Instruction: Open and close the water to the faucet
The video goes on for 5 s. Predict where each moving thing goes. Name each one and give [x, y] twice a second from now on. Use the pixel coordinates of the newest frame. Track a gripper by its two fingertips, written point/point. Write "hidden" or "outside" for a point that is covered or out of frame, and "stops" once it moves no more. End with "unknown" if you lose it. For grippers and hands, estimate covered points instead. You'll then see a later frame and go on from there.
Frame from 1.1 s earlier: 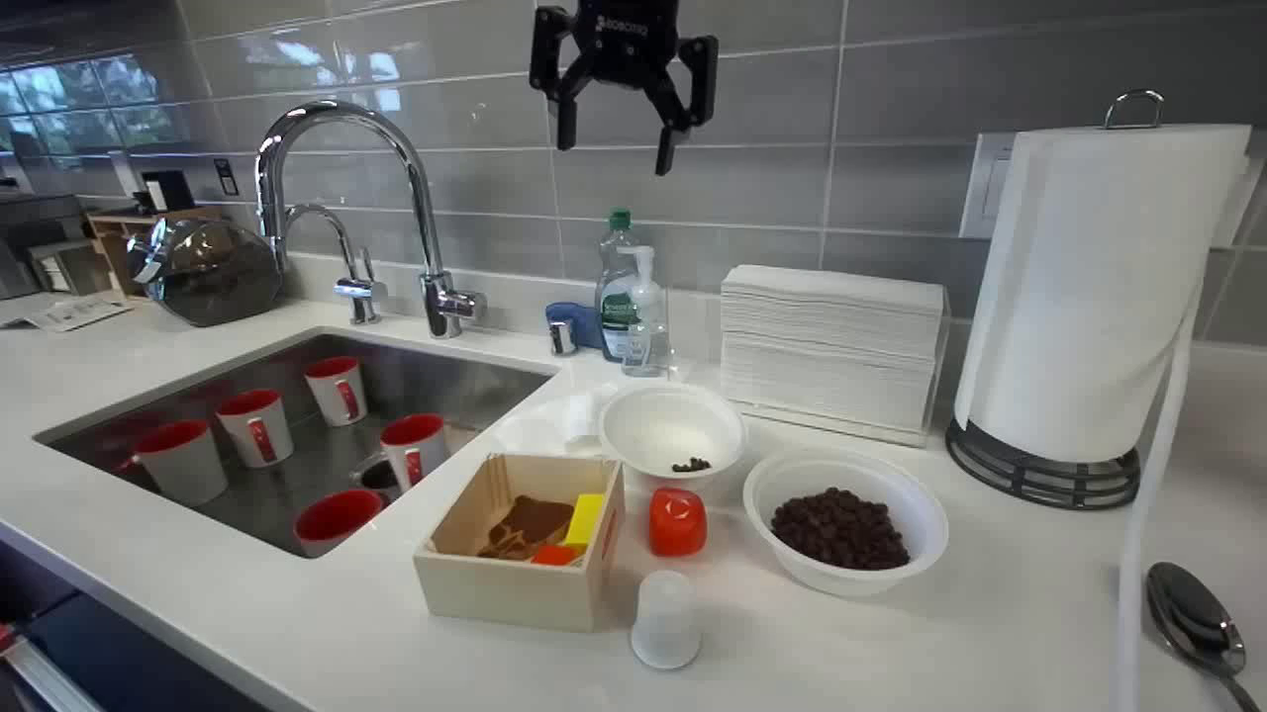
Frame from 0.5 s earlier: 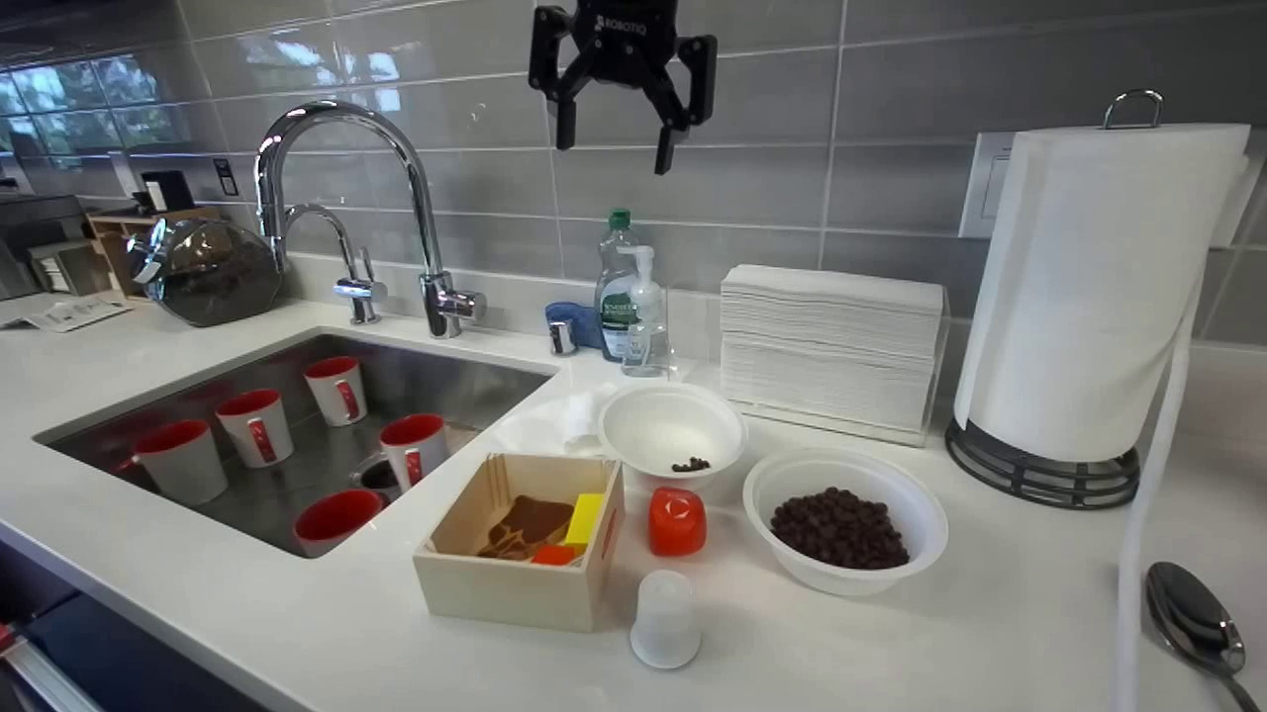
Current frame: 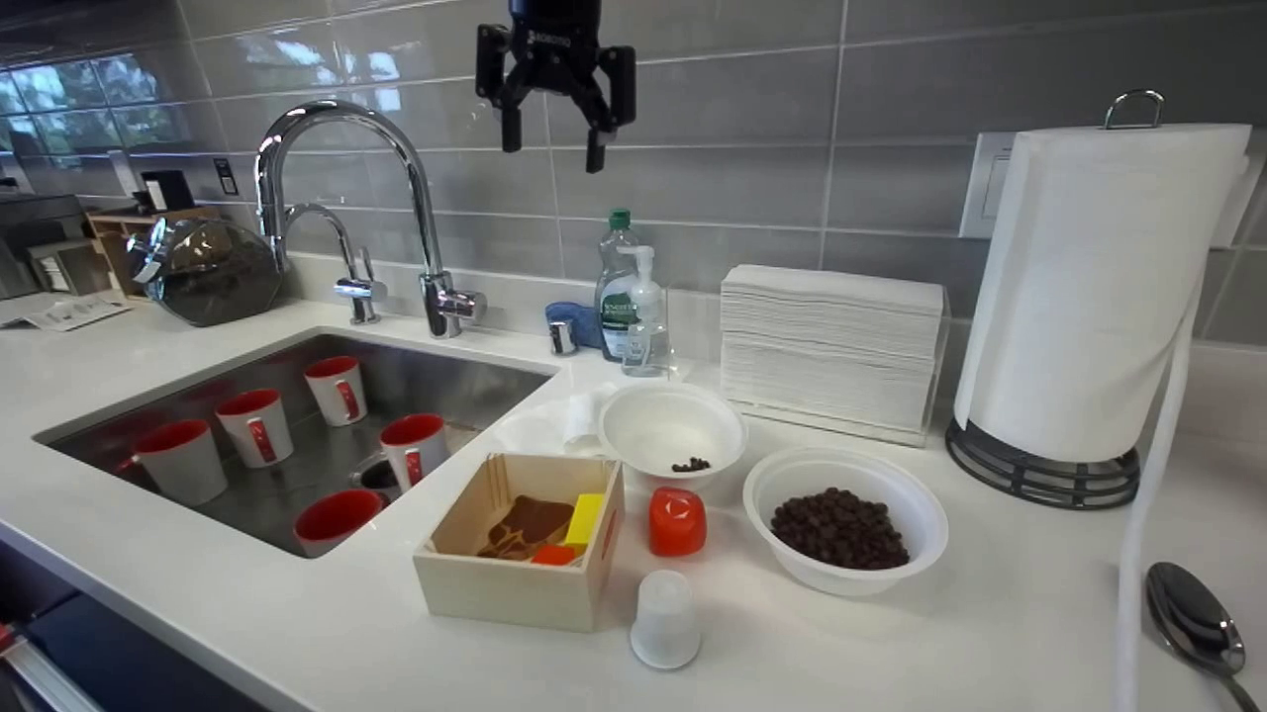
gripper: [594, 172]/[517, 155] [475, 192]/[413, 178] [439, 239]/[385, 231] [456, 292]/[406, 282] [465, 297]/[419, 286] [480, 306]/[437, 297] [500, 302]/[459, 296] [515, 307]/[474, 301] [519, 306]/[480, 298] [535, 306]/[497, 299] [544, 308]/[506, 302]

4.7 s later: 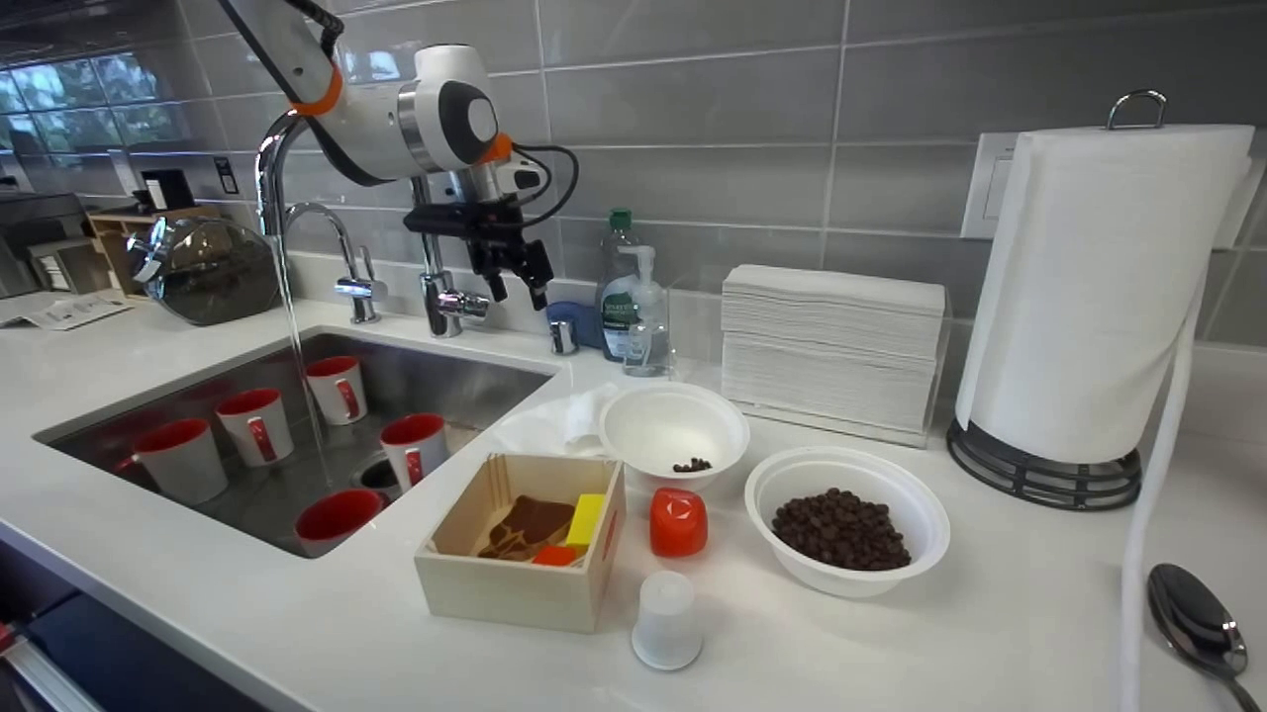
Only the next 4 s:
gripper: [542, 307]/[505, 300] [543, 311]/[505, 305] [535, 316]/[497, 309] [527, 321]/[489, 314] [524, 321]/[486, 313] [506, 319]/[466, 309] [492, 316]/[451, 306] [492, 307]/[450, 298] [488, 255]/[443, 250]

